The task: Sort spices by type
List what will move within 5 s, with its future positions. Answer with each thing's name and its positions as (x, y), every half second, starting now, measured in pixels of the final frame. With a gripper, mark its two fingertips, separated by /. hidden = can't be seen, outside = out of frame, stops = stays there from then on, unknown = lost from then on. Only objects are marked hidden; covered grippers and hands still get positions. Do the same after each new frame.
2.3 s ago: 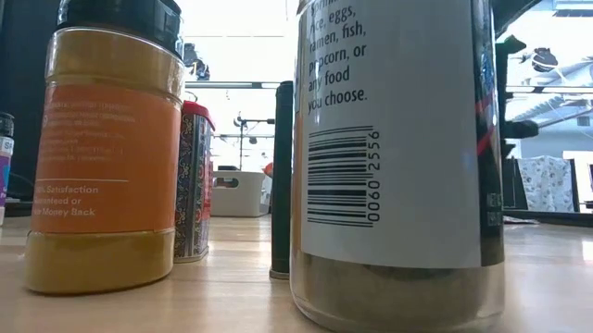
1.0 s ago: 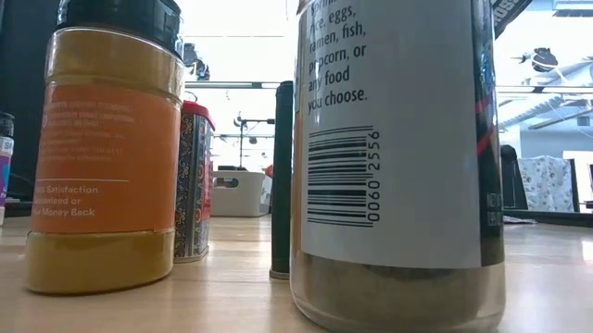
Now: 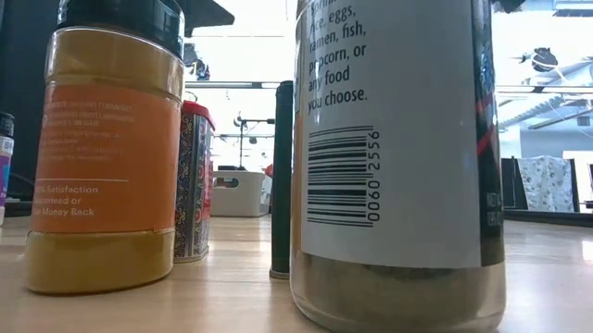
taco seasoning packet: hidden (285, 31) (277, 30) (265, 22) (252, 11) hidden (2, 7) hidden hidden hidden hidden
left gripper: (233, 20)/(206, 24) (249, 33)/(245, 18) (250, 35)/(247, 19) (239, 23)/(236, 16) (222, 13)/(219, 7) outside outside outside outside outside outside
right gripper: (341, 33)/(346, 38) (313, 27)/(317, 32) (307, 25)/(311, 31) (308, 21)/(318, 33) (316, 17)/(336, 35) (326, 17)/(349, 35) (329, 17)/(352, 35) (329, 17)/(352, 35) outside outside outside

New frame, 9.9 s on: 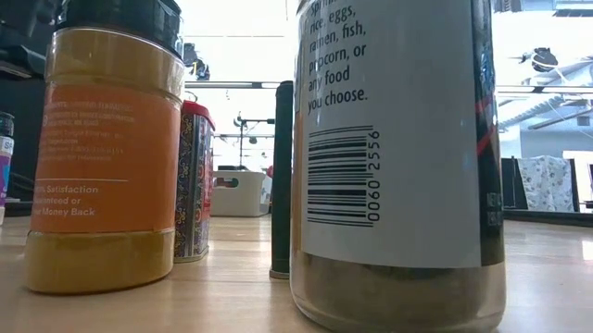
glass seasoning jar with white barcode label: (397, 159) (397, 159) (397, 159) (397, 159) (397, 159) (399, 159) (409, 161) (411, 161) (421, 159) (431, 157) (463, 115)

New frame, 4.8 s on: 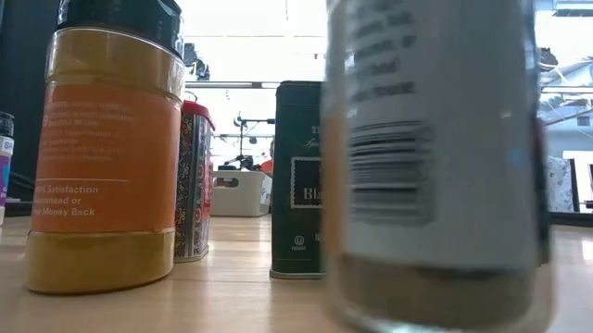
glass seasoning jar with white barcode label: (436, 155) (502, 56) hidden hidden hidden hidden hidden hidden hidden hidden hidden

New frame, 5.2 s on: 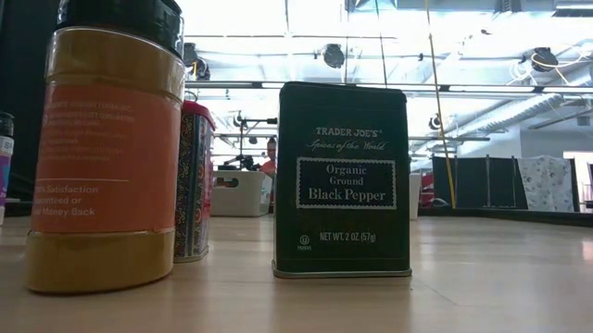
left gripper: outside outside outside outside outside outside outside outside (103, 108)/(160, 108) (108, 134)/(167, 134) (108, 156)/(167, 156)
right gripper: outside outside outside outside outside (402, 43)/(414, 54) (393, 59)/(404, 59) (385, 66)/(398, 63) (381, 68)/(396, 64) (389, 74)/(403, 68) (396, 76)/(410, 69)

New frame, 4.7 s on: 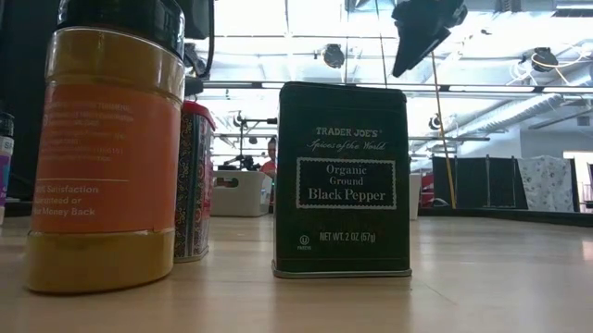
left gripper: (109, 143)/(169, 143) (107, 165)/(166, 165) (107, 175)/(165, 175) (108, 177)/(165, 177) (111, 182)/(161, 182) (114, 187)/(157, 187) (115, 187)/(156, 187) (115, 187)/(156, 187) (118, 165)/(159, 165) (135, 130)/(166, 128) (156, 94)/(175, 90)
right gripper: (395, 76)/(408, 69) (397, 77)/(411, 69) (398, 77)/(412, 69) (398, 77)/(412, 69) (398, 77)/(412, 69) (396, 76)/(410, 69) (393, 75)/(408, 68) (393, 75)/(408, 68) (386, 76)/(399, 70) (356, 52)/(366, 49) (320, 21)/(328, 23)

